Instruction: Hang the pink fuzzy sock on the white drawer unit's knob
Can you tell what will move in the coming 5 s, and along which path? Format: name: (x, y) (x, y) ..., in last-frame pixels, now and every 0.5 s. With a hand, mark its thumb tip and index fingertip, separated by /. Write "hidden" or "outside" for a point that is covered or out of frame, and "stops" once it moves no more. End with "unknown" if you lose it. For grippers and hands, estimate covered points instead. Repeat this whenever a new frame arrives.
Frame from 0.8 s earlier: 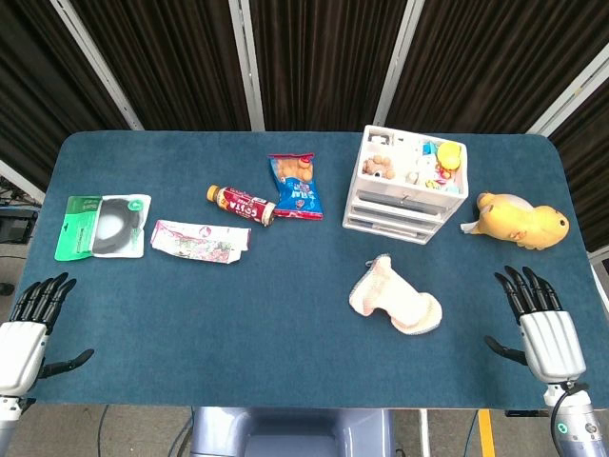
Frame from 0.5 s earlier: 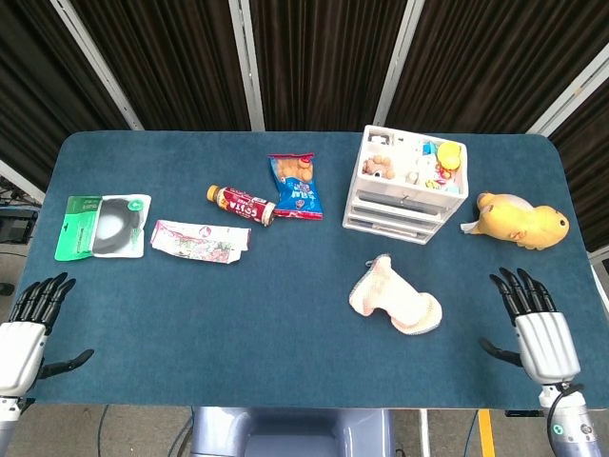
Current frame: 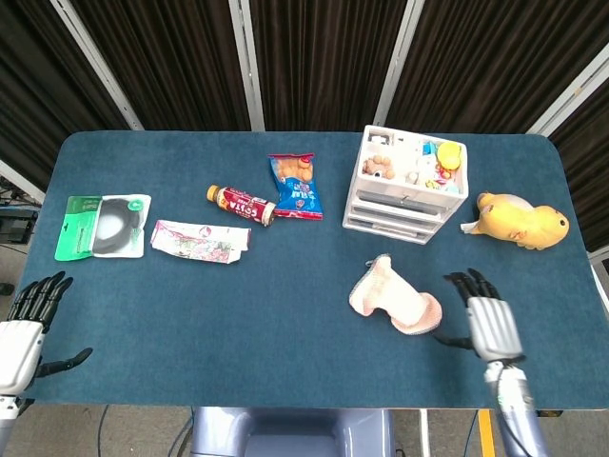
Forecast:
pink fuzzy sock: (395, 297) (395, 297) (392, 297) (387, 306) (398, 280) (415, 258) (420, 247) (416, 244) (425, 241) (426, 241) (409, 252)
right robot hand: (434, 334)/(445, 276) (392, 317)/(404, 267) (385, 318)/(397, 273) (383, 323)/(389, 286) (404, 300)/(403, 265) (417, 273)/(424, 238) (416, 255)/(435, 222) (411, 249)/(435, 219) (418, 244)/(443, 216) (419, 245)/(444, 216) (410, 264)/(432, 227)

